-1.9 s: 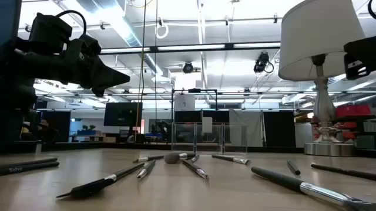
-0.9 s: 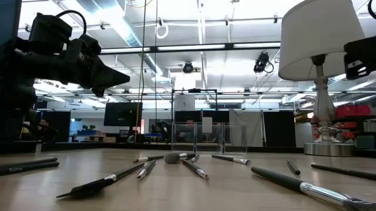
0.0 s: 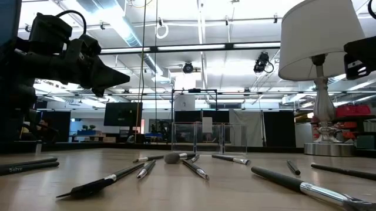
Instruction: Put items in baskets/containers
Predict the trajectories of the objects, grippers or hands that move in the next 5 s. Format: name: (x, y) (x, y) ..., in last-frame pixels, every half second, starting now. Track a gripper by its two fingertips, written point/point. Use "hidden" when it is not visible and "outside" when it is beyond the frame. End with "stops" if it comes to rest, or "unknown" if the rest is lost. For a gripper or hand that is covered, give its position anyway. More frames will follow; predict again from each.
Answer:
left gripper: (129, 79)/(128, 80) (129, 79)/(128, 80) (129, 79)/(128, 80) (129, 79)/(128, 80) (129, 79)/(128, 80) (129, 79)/(128, 80) (129, 79)/(128, 80) (129, 79)/(128, 80) (129, 78)/(128, 79) (130, 77)/(129, 79) (133, 63)/(132, 67)
right gripper: (344, 46)/(345, 49) (344, 46)/(345, 49) (344, 46)/(345, 49) (344, 46)/(345, 49) (344, 46)/(345, 49) (344, 46)/(345, 49) (344, 46)/(345, 49) (343, 26)/(343, 29) (343, 22)/(342, 25) (333, 17)/(331, 22) (310, 26)/(304, 36)

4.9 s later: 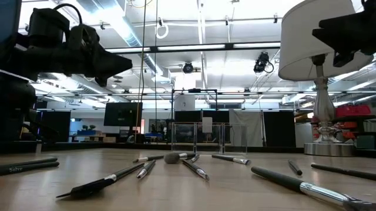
thin black makeup brush: (348, 172) (348, 172) (348, 172) (350, 172) (352, 172) (350, 171) (345, 169) (341, 168) stops
small-tipped black makeup brush: (295, 168) (294, 167) (294, 167) (294, 167) (294, 167) (292, 167) (290, 167) (288, 166) (291, 167) (290, 167) (277, 167)
left gripper: (132, 63)/(131, 66) (139, 65)/(137, 70) (138, 66)/(135, 70) (138, 67)/(135, 71) (138, 69)/(135, 72) (137, 69)/(135, 73) (137, 69)/(135, 73) (137, 69)/(135, 73) (137, 73)/(134, 77) stops
right gripper: (320, 23)/(313, 33) (273, 37)/(271, 46) (274, 16)/(274, 32) (298, 80)/(295, 87) (321, 143)/(316, 142) (325, 168)/(319, 163) (315, 167)/(310, 162) (305, 166)/(301, 162) (329, 168)/(323, 163) (348, 170)/(342, 164) (351, 170)/(346, 165)

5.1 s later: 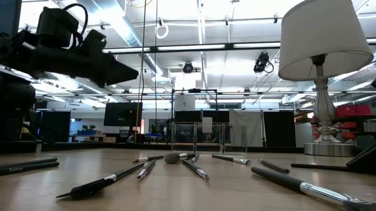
thin black makeup brush: (340, 168) (327, 167) (315, 167) (309, 166) (283, 152) (275, 150) (274, 150) (271, 147) (273, 149) (273, 149) (256, 134)
small-tipped black makeup brush: (274, 166) (265, 166) (255, 165) (253, 166) (249, 165) stops
left gripper: (138, 73)/(136, 77) (184, 96)/(181, 100) (230, 120)/(225, 122) (261, 140)/(253, 141) (266, 150)/(258, 149) (266, 152)/(258, 151) (264, 153)/(258, 152) (260, 159)/(255, 157) (261, 157)/(258, 156) (261, 157)/(260, 156) (251, 138)/(249, 138)
right gripper: (351, 170)/(347, 165) (330, 169)/(326, 164) (309, 168)/(305, 163) (299, 167)/(296, 162) (274, 152)/(272, 149) (267, 151)/(266, 147) (267, 152)/(266, 148) (263, 147)/(262, 144) (265, 150)/(263, 147) (268, 152)/(263, 147) (262, 110)/(259, 109)

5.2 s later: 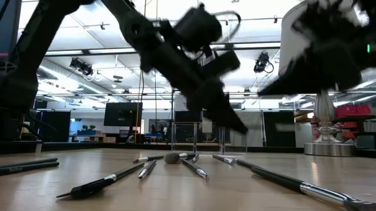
thin black makeup brush: (250, 127) (194, 80) (178, 55) (178, 57) (177, 59) (178, 65) (193, 83) (226, 83) (227, 100) (228, 117) (229, 130)
left gripper: (247, 131)/(245, 131) (190, 83)/(189, 84) (175, 63)/(173, 64) (175, 65)/(174, 67) (175, 67)/(174, 69) (174, 73)/(172, 76) (172, 89)/(168, 93) (170, 96)/(166, 99) (169, 98)/(166, 101) (169, 99)/(165, 103) (168, 101)/(164, 104)
right gripper: (259, 94)/(258, 94) (263, 32)/(262, 41) (222, 51)/(226, 59) (196, 46)/(199, 53) (186, 44)/(188, 49) (186, 50)/(187, 53) (196, 71)/(197, 72) (225, 70)/(226, 71) (224, 79)/(226, 81) (222, 89)/(225, 91) (218, 92)/(222, 94)

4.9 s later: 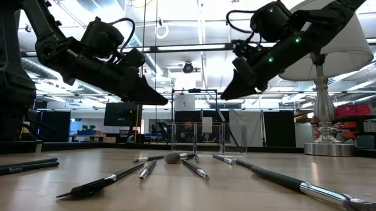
small-tipped black makeup brush: (247, 165) (247, 165) (247, 165) (247, 165) (251, 165) (268, 166) (288, 167) (311, 167) (334, 167) (339, 165) (340, 164)
left gripper: (168, 101)/(164, 104) (168, 101)/(164, 104) (169, 100)/(164, 105) (167, 103)/(163, 107) (166, 105)/(162, 110) (165, 107)/(161, 112) (164, 109)/(160, 113) stops
right gripper: (221, 97)/(225, 98) (215, 83)/(218, 89) (240, 115)/(246, 121) (230, 137)/(239, 139) (231, 155)/(243, 156) (241, 147)/(250, 148) (250, 133)/(257, 134) (278, 124)/(285, 126) (321, 129)/(330, 131) (319, 157)/(319, 155) (318, 163)/(317, 160)

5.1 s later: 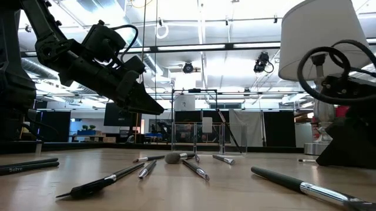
small-tipped black makeup brush: (340, 164) (339, 164) (339, 164) (339, 164) (339, 164) (339, 164) (339, 164) (339, 163) (324, 154) (305, 144) (291, 137)
left gripper: (164, 110)/(159, 114) (164, 110)/(159, 114) (164, 109)/(159, 114) (164, 109)/(160, 114) (165, 107)/(161, 112) (166, 107)/(161, 112) (166, 107)/(161, 112) (168, 73)/(172, 85) (194, 86)/(196, 96) (225, 113)/(224, 119) (250, 134)/(246, 137)
right gripper: (318, 163)/(317, 160) (324, 144)/(322, 141) (327, 135)/(325, 132) (330, 126)/(329, 124) (332, 142)/(329, 139) (330, 159)/(325, 154) (326, 163)/(323, 160) (322, 162)/(320, 159) (302, 153)/(300, 150) (277, 142)/(276, 139) (258, 134)/(256, 131)

